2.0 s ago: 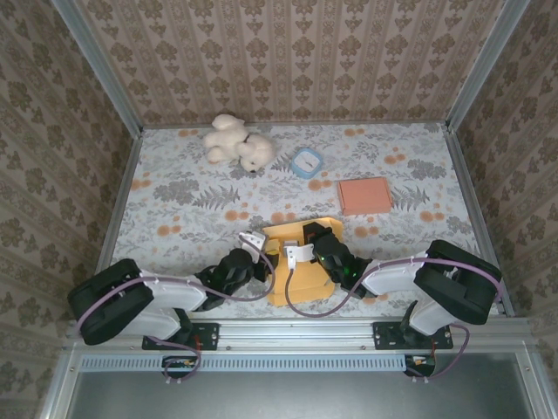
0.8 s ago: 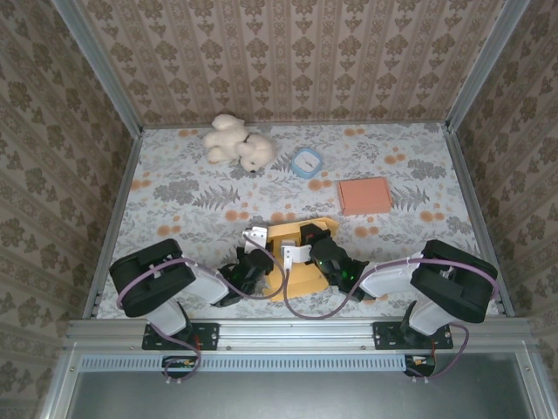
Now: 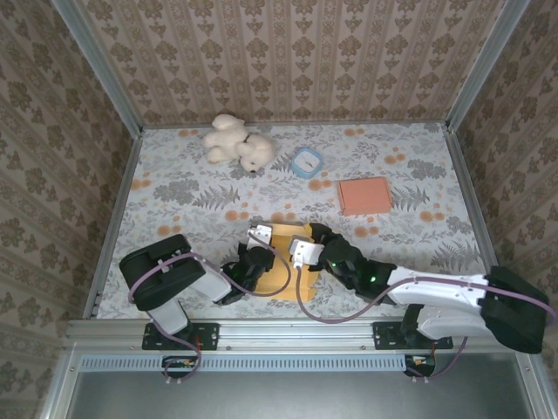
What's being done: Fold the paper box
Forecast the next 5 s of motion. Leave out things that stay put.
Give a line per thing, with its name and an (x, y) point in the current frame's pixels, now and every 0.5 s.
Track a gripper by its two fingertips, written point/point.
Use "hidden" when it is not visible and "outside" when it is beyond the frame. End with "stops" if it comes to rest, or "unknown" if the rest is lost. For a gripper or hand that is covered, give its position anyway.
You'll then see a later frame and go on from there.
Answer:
robot's left gripper: (262, 234)/(265, 235) (275, 236)/(277, 237) (275, 235)/(281, 239) (270, 233)/(281, 240) (270, 234)/(280, 240) (271, 233)/(273, 234) (263, 230)/(270, 232) (267, 223)/(274, 225) (271, 222)/(274, 223) (269, 228)/(271, 228) (269, 232)/(271, 232)
robot's right gripper: (300, 241)/(306, 227) (301, 245)/(312, 229) (309, 241)/(322, 230) (309, 237)/(322, 227) (309, 237)/(322, 227) (308, 236)/(322, 227) (308, 238)/(321, 228) (307, 238)/(320, 229) (308, 238)/(322, 228) (323, 232)/(339, 227) (316, 240)/(332, 238)

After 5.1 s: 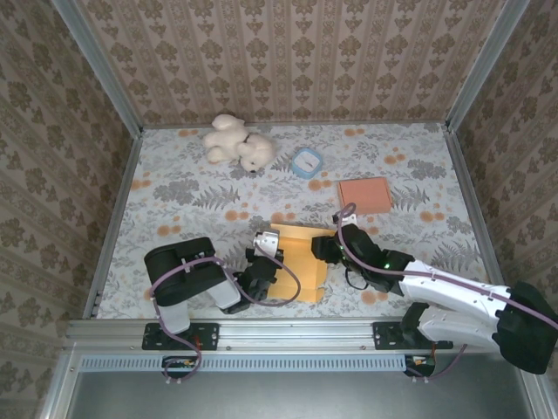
yellow paper box: (297, 262) (296, 264) (297, 264) (298, 264) (297, 262) (296, 264) (294, 264) (291, 264) (286, 263) stops
robot's left gripper: (269, 232)/(271, 232) (269, 232)/(271, 233) (269, 233)/(271, 234) (270, 234)/(271, 234) (268, 234)/(270, 234) (270, 235)/(272, 235) (267, 235)/(269, 236) (265, 234)/(267, 235) (255, 230)/(257, 230) stops
robot's right gripper: (315, 240)/(331, 239) (301, 243)/(316, 242) (312, 248)/(326, 246) (325, 251)/(342, 249) (317, 249)/(333, 248) (305, 253)/(320, 250) (301, 254)/(315, 250) (325, 252)/(340, 248) (342, 251)/(359, 247) (334, 250)/(351, 246) (319, 241)/(337, 236)

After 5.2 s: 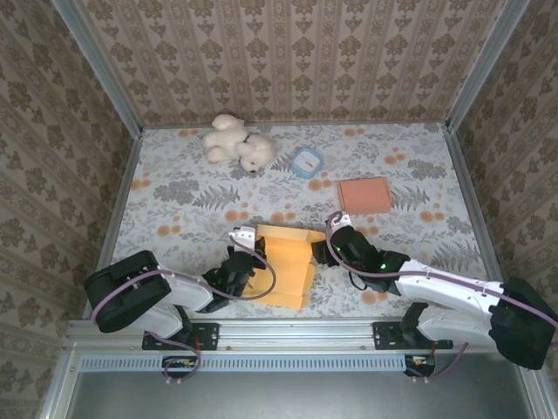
yellow paper box: (282, 264) (283, 264) (283, 264) (283, 264) (284, 264) (284, 265) (285, 265) (283, 263) (276, 263) (272, 266) (268, 269)
robot's left gripper: (257, 233)/(259, 234) (259, 234)/(261, 234) (260, 233)/(261, 233) (260, 233)/(262, 233) (260, 234)/(261, 234) (260, 235)/(262, 235) (262, 234)/(263, 234) (261, 233)/(263, 233) (252, 231)/(253, 231) (243, 231)/(245, 232) (244, 235)/(246, 235)
robot's right gripper: (316, 243)/(335, 237) (308, 241)/(325, 235) (311, 242)/(328, 236) (331, 245)/(349, 239) (339, 251)/(358, 246) (328, 254)/(345, 248) (322, 254)/(338, 248) (317, 251)/(334, 244) (317, 250)/(332, 240) (308, 264)/(321, 251) (300, 267)/(311, 251)

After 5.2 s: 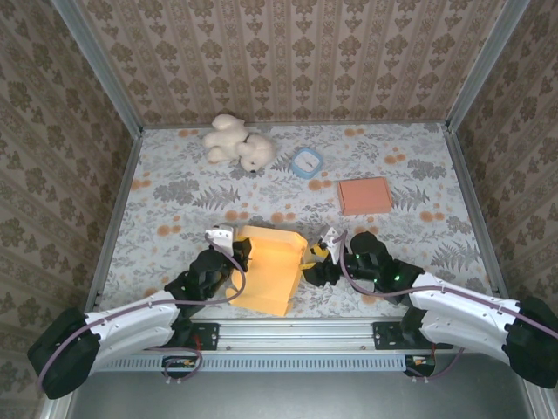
yellow paper box: (267, 270) (261, 269) (257, 270) (257, 272) (257, 273) (257, 274) (256, 275) (256, 275) (258, 272) stops
robot's left gripper: (246, 235)/(247, 235) (239, 234)/(240, 234) (237, 234)/(238, 235) (238, 235)/(239, 236) (240, 237)/(241, 237) (241, 237)/(242, 238) (241, 239)/(242, 239) (241, 239)/(243, 239) (240, 239)/(242, 239) (240, 237)/(241, 238) (234, 238)/(235, 238)
robot's right gripper: (300, 267)/(310, 251) (305, 272)/(314, 252) (303, 272)/(313, 252) (300, 270)/(310, 251) (295, 267)/(304, 249) (289, 275)/(296, 255) (286, 277)/(294, 255) (282, 277)/(290, 255) (283, 266)/(292, 249) (290, 255)/(300, 241) (283, 256)/(294, 242)

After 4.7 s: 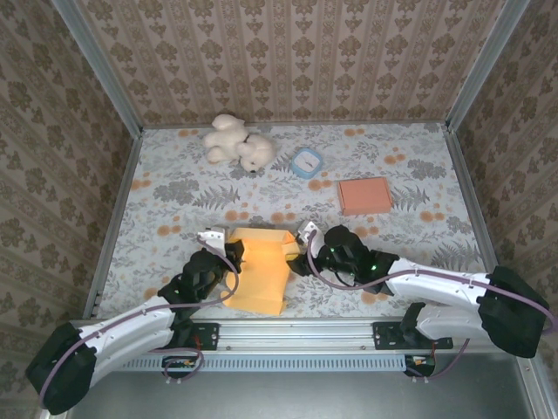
yellow paper box: (259, 270) (259, 269) (259, 269) (262, 268) (267, 267) (270, 268) (272, 268) (274, 266) (276, 263) (280, 260) (282, 259)
robot's left gripper: (238, 237)/(240, 238) (232, 240)/(234, 240) (236, 238)/(238, 238) (240, 237)/(241, 237) (247, 238)/(249, 238) (252, 238)/(253, 238) (256, 236)/(258, 237) (257, 235)/(259, 235) (255, 232)/(257, 232) stops
robot's right gripper: (287, 256)/(298, 241) (278, 259)/(289, 246) (275, 262)/(290, 245) (291, 263)/(307, 244) (316, 255)/(332, 241) (306, 266)/(319, 252) (300, 262)/(311, 251) (300, 257)/(312, 247) (296, 253)/(308, 245) (285, 257)/(303, 244) (309, 255)/(327, 243)

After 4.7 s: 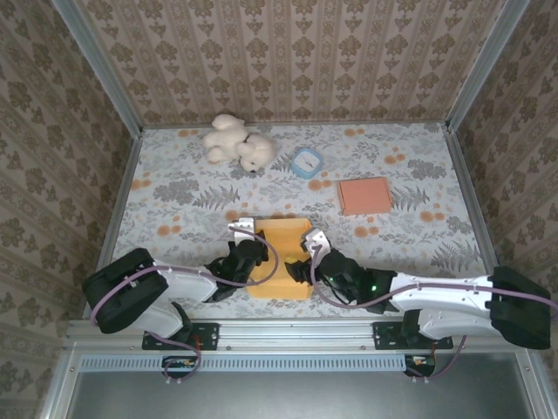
yellow paper box: (282, 258) (282, 259) (282, 259) (283, 258) (286, 255) (290, 255) (292, 258) (294, 260) (292, 261) (289, 262) (287, 263)
robot's left gripper: (257, 230)/(258, 231) (259, 231)/(261, 231) (260, 231)/(262, 231) (261, 231)/(262, 231) (259, 231)/(260, 231) (258, 233)/(260, 233) (258, 240)/(260, 240) (256, 241)/(258, 240) (251, 242)/(252, 242) stops
robot's right gripper: (288, 257)/(307, 243) (322, 248)/(339, 239) (315, 252)/(328, 244) (307, 247)/(316, 241) (304, 239)/(312, 235) (304, 234)/(312, 230) (310, 230)/(318, 227) (311, 226)/(321, 223) (304, 231)/(319, 226) (301, 237)/(314, 231) (304, 236)/(316, 232)

